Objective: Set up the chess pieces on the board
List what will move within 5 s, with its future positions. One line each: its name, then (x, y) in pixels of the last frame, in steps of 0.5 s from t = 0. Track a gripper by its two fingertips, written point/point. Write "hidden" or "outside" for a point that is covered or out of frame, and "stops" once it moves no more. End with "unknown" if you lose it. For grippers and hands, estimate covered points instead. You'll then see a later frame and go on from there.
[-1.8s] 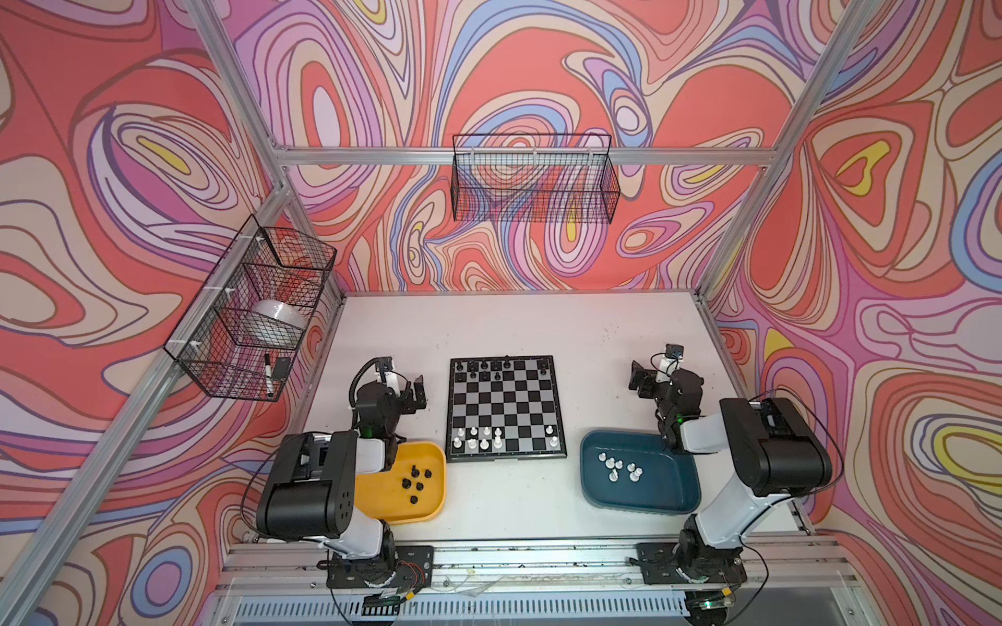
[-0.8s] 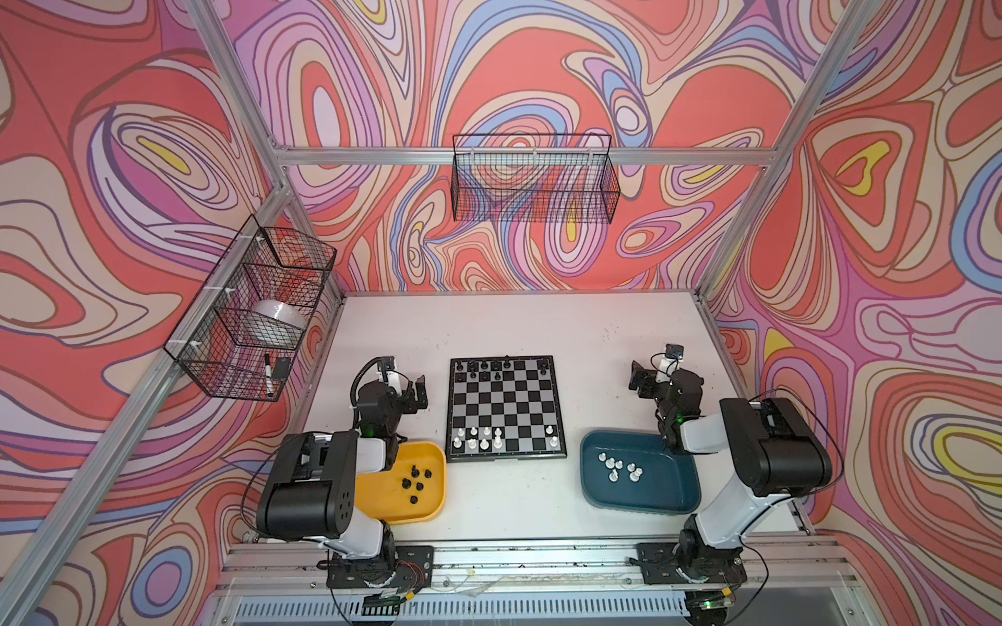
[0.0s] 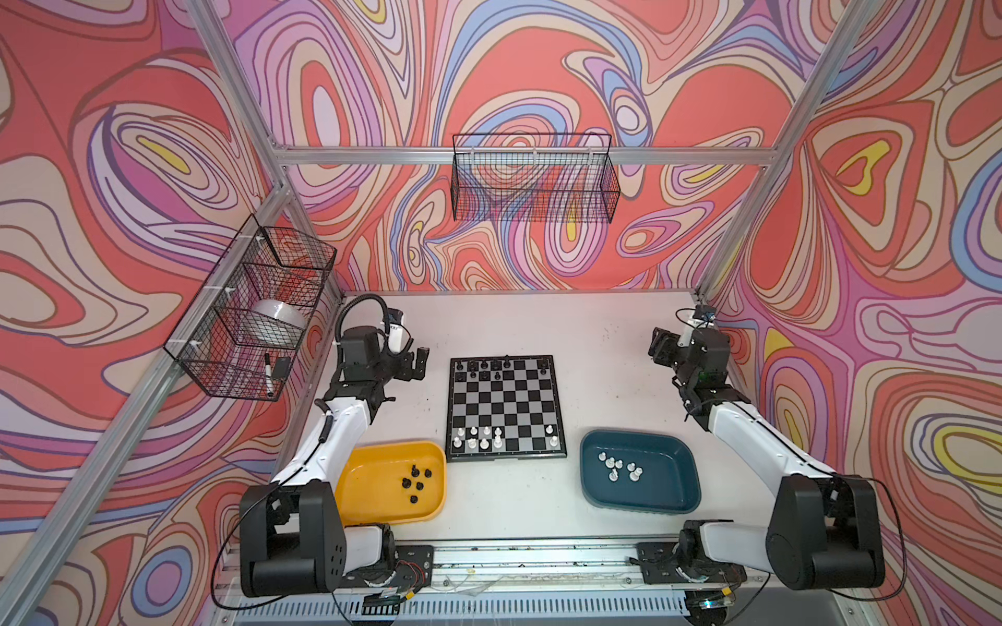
robot's left gripper: (389, 343)/(427, 351) (378, 334)/(418, 347) (373, 316)/(415, 328) (395, 303)/(435, 319) (412, 286)/(449, 301) (416, 294)/(452, 309) stops
robot's right gripper: (654, 330)/(680, 338) (613, 352)/(642, 354) (610, 395)/(638, 400) (631, 430)/(653, 437) (634, 445)/(654, 453) (631, 454)/(649, 460) (634, 468)/(649, 475) (631, 468)/(644, 474) stops

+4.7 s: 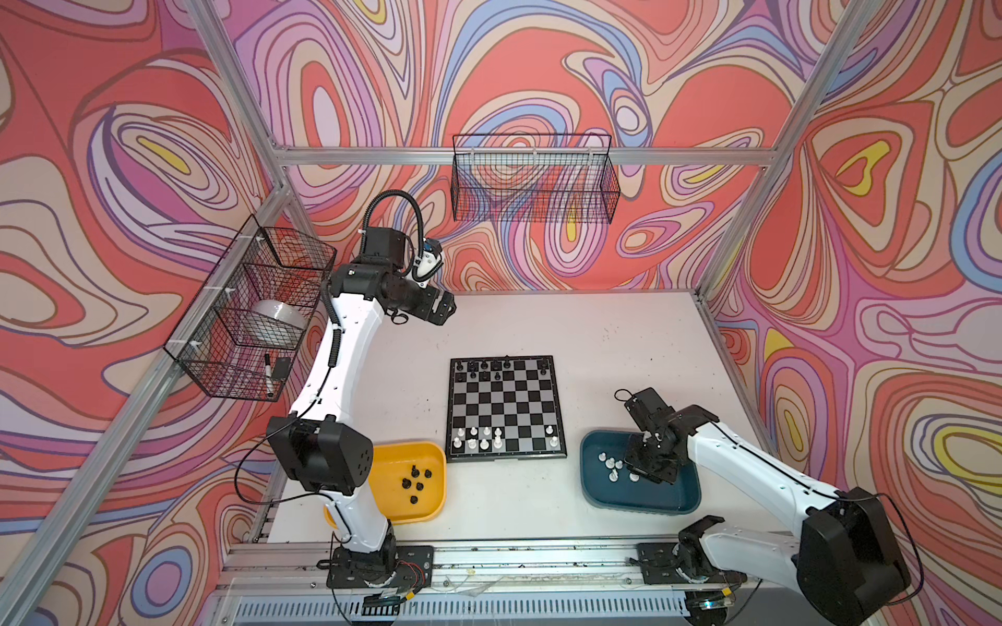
white chess piece: (636, 474) (635, 471) (634, 468) (632, 460) (631, 441) hidden hidden hidden hidden (514, 437) (512, 439)
robot's left gripper: (418, 294)/(454, 309) (419, 295)/(455, 310) (419, 294)/(454, 309) (418, 293)/(454, 308) (417, 293)/(453, 308) (413, 296)/(450, 311) (410, 301)/(448, 314) (390, 303)/(429, 312) stops
robot's right gripper: (633, 471)/(640, 474) (635, 471)/(639, 473) (635, 463)/(638, 464) (635, 457)/(638, 459) (631, 437)/(635, 439) (613, 417)/(616, 418) (585, 413)/(588, 413) (546, 412)/(550, 412) (521, 432)/(524, 432) (510, 438)/(513, 438) (511, 439)/(515, 438)

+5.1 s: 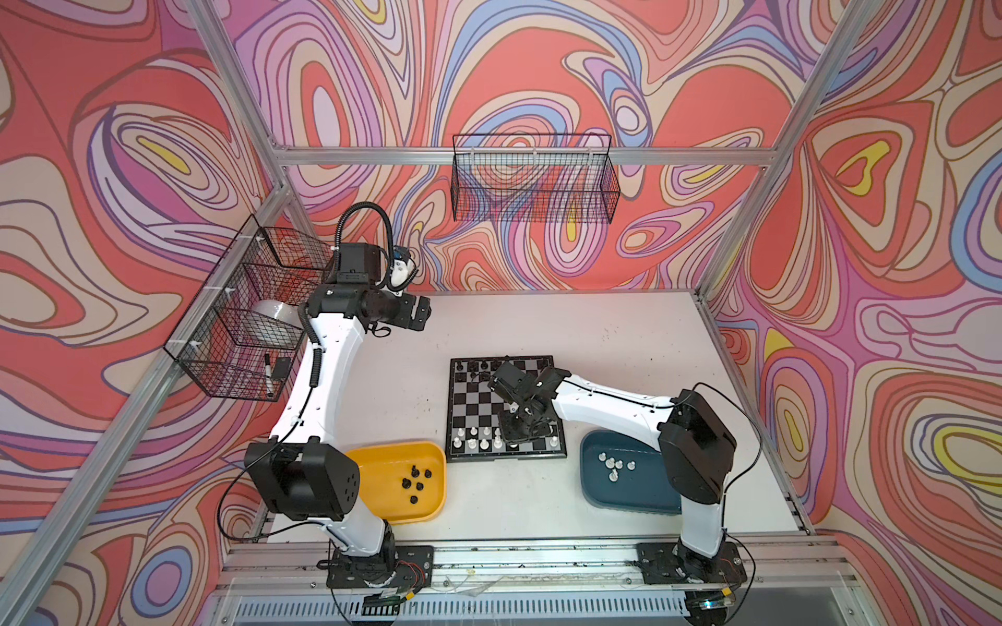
robot's left gripper: (389, 303)/(429, 312) (389, 302)/(429, 312) (388, 301)/(428, 311) (387, 300)/(427, 310) (395, 290)/(433, 304) (423, 300)/(455, 317) (432, 297)/(462, 314) stops
robot's right gripper: (511, 440)/(514, 439) (508, 442)/(513, 441) (508, 442)/(519, 440) (502, 429)/(515, 426) (557, 406)/(568, 406) (606, 439)/(614, 440) (621, 467)/(628, 469) (614, 476)/(623, 477) (610, 478)/(619, 480) stops

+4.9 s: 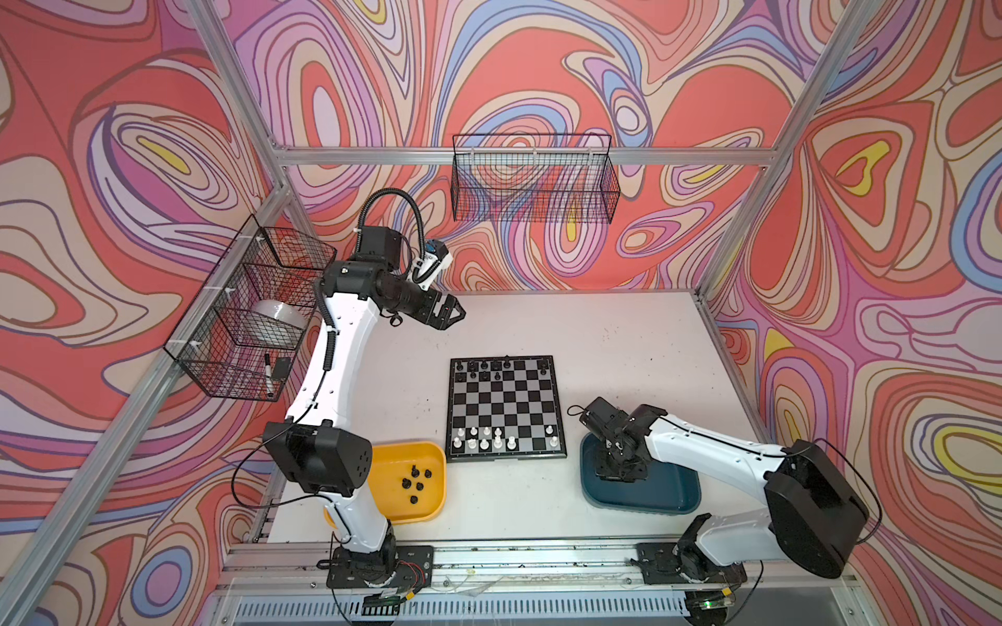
robot's left gripper: (432, 300)/(463, 315) (435, 301)/(466, 316) (438, 301)/(470, 317) (439, 300)/(470, 316) (435, 298)/(467, 316) (434, 297)/(467, 314) (431, 293)/(464, 311) (422, 297)/(457, 315) (403, 297)/(441, 311) stops
robot's right gripper: (608, 475)/(614, 475) (612, 477)/(614, 477) (609, 475)/(614, 476) (612, 476)/(614, 476) (616, 475)/(617, 475) (615, 461)/(616, 461) (594, 434)/(596, 434) (555, 431)/(557, 431) (540, 437)/(542, 436) stops

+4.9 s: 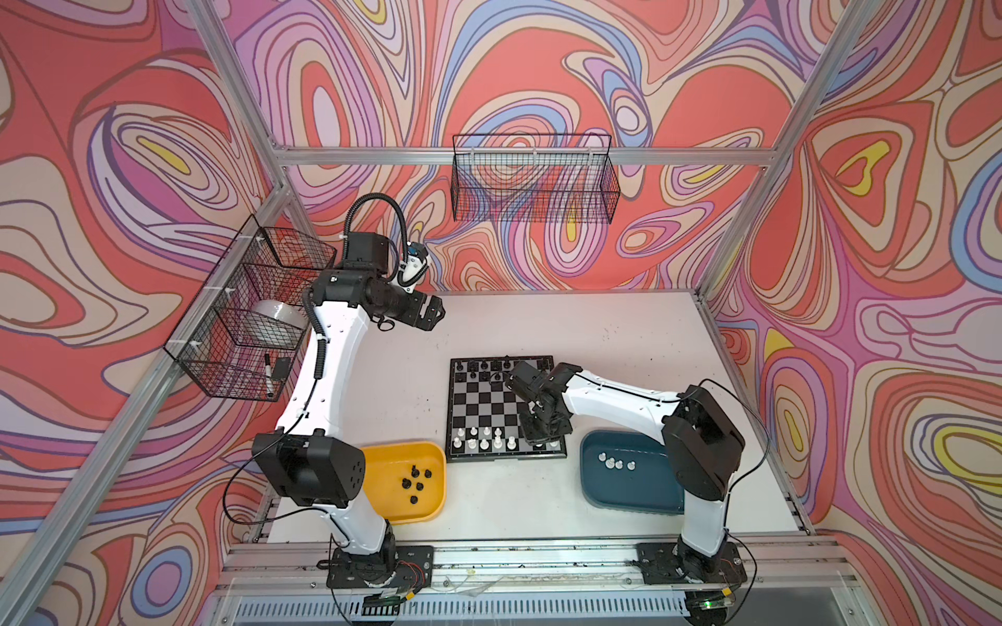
robot's left gripper: (406, 300)/(442, 314) (407, 302)/(444, 315) (406, 302)/(443, 315) (405, 300)/(442, 314) (425, 304)/(457, 320) (429, 306)/(461, 322) (443, 317)/(469, 336) (469, 347)/(487, 372) stops
robot's right gripper: (538, 440)/(540, 440) (537, 441)/(541, 440) (532, 437)/(541, 435) (564, 414)/(570, 414) (613, 449)/(619, 450) (609, 454)/(616, 455) stops

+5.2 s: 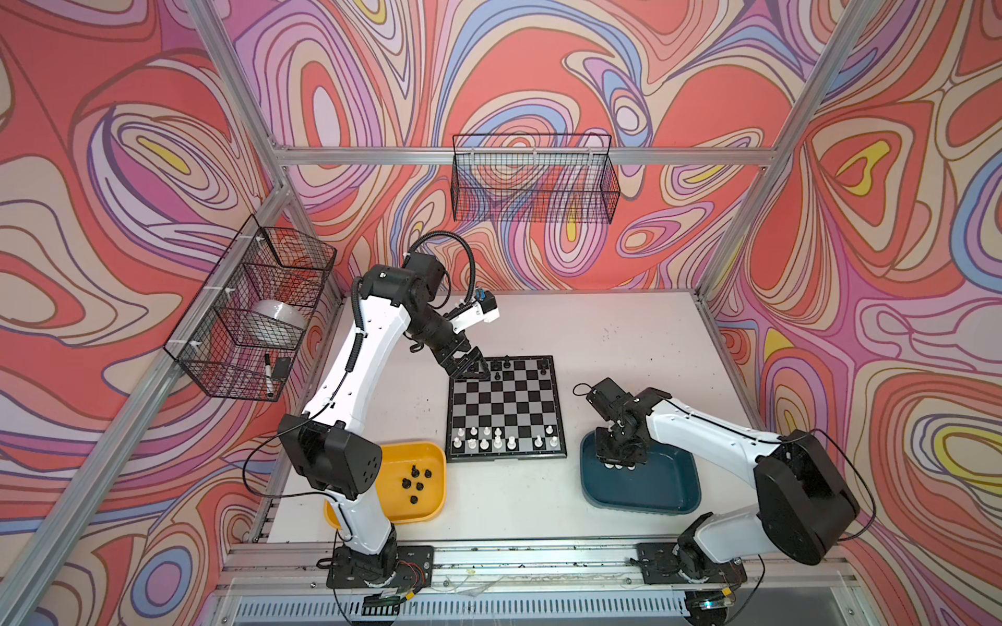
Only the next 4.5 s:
white chess piece: (609, 463) (609, 463) (609, 463) (609, 459) (608, 453) (607, 448) (603, 441) (598, 435) (586, 428) (562, 425)
robot's left gripper: (470, 351)/(487, 376) (470, 351)/(487, 376) (470, 351)/(488, 376) (470, 349)/(488, 374) (470, 352)/(488, 376) (469, 357)/(487, 380) (470, 357)/(487, 381) (470, 359)/(487, 383) (464, 358)/(483, 381) (449, 356)/(470, 377)
robot's right gripper: (607, 460)/(613, 461) (608, 462)/(612, 462) (609, 462)/(612, 463) (609, 457)/(612, 458) (609, 453)/(612, 454) (607, 445)/(610, 446) (605, 439)/(608, 439) (601, 434)/(604, 434) (587, 427)/(590, 427) (561, 428)/(564, 428)

